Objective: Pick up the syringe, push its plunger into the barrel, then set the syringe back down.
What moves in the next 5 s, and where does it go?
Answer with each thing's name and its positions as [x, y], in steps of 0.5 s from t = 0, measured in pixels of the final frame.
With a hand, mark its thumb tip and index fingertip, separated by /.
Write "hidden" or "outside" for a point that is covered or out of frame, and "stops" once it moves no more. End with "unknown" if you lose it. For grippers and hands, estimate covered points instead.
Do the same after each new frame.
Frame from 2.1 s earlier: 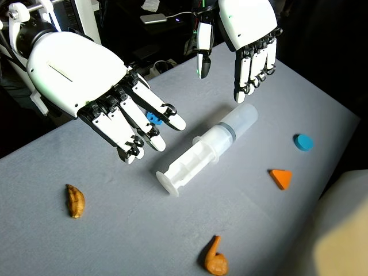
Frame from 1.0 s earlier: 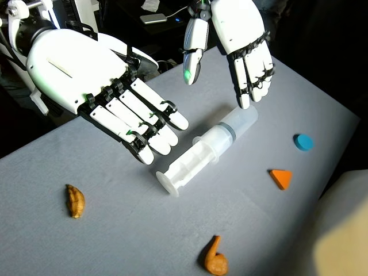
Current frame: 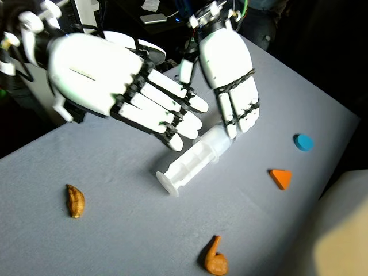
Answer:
large translucent plastic syringe: [208, 148] [208, 148] [208, 148] [208, 148] [208, 147] [206, 144] [204, 142] [204, 143] [203, 142] [201, 141] [214, 141]
left robot hand: [163, 57]/[205, 108] [164, 65]/[203, 117] [164, 66]/[204, 116] [165, 65]/[206, 115] [165, 65]/[206, 115] [166, 65]/[206, 116] [166, 64]/[206, 115] [167, 62]/[205, 114] [165, 55]/[200, 113] [162, 45]/[191, 112] [158, 37]/[177, 120]
right robot hand: [183, 100]/[232, 136] [186, 111]/[234, 144] [190, 117]/[235, 150] [194, 122]/[235, 156] [196, 128]/[231, 162] [197, 130]/[232, 164] [196, 131]/[230, 166] [195, 131]/[224, 166] [193, 132]/[216, 162] [189, 131]/[214, 161] [198, 133]/[228, 163]

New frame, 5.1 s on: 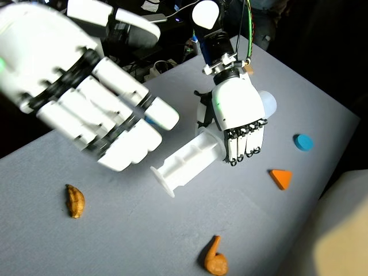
large translucent plastic syringe: [217, 141] [221, 139] [224, 137] [228, 135] [230, 135] [232, 135] [237, 133] [244, 129] [252, 123] [260, 117] [262, 114]
left robot hand: [157, 36]/[174, 122] [162, 42]/[177, 138] [167, 48]/[180, 153] [172, 55]/[183, 168] [182, 85]/[187, 182] [192, 116]/[191, 195] [199, 119]/[197, 196] [210, 109]/[210, 186] [224, 95]/[227, 170] [239, 80]/[244, 154] [240, 74]/[247, 148]
right robot hand: [200, 133]/[231, 163] [204, 131]/[235, 160] [207, 128]/[239, 158] [210, 125]/[243, 155] [212, 126]/[245, 155] [213, 126]/[247, 155] [216, 126]/[252, 154] [220, 126]/[256, 153] [224, 125]/[260, 152] [227, 125]/[264, 150] [225, 125]/[261, 151]

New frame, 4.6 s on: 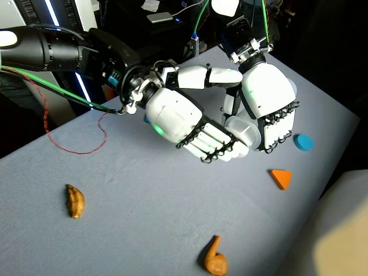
large translucent plastic syringe: [262, 116] [263, 113] [250, 120] [235, 126] [219, 132] [216, 134] [212, 136] [206, 140] [199, 143] [194, 145] [193, 145]
left robot hand: [240, 77]/[247, 152] [240, 73]/[248, 148] [217, 68]/[228, 146] [203, 82]/[214, 162] [188, 96]/[200, 178] [182, 100]/[195, 177] [177, 104]/[191, 177] [177, 103]/[192, 175] [178, 100]/[194, 173] stops
right robot hand: [227, 125]/[263, 150] [225, 125]/[261, 152] [212, 126]/[243, 157] [199, 131]/[227, 162] [186, 137]/[212, 168] [183, 140]/[208, 170] [180, 144]/[204, 172] [176, 145]/[207, 177] [172, 147]/[212, 183] [176, 147]/[224, 183] [198, 136]/[252, 164]

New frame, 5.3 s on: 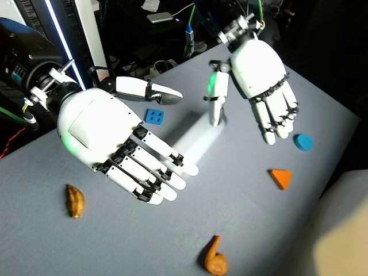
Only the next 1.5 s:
left robot hand: [181, 98]/[196, 172] [173, 115]/[171, 157] [166, 121]/[161, 137] [167, 114]/[160, 127]
right robot hand: [214, 124]/[271, 142] [214, 108]/[242, 114] [220, 103]/[233, 97] [219, 104]/[228, 98]

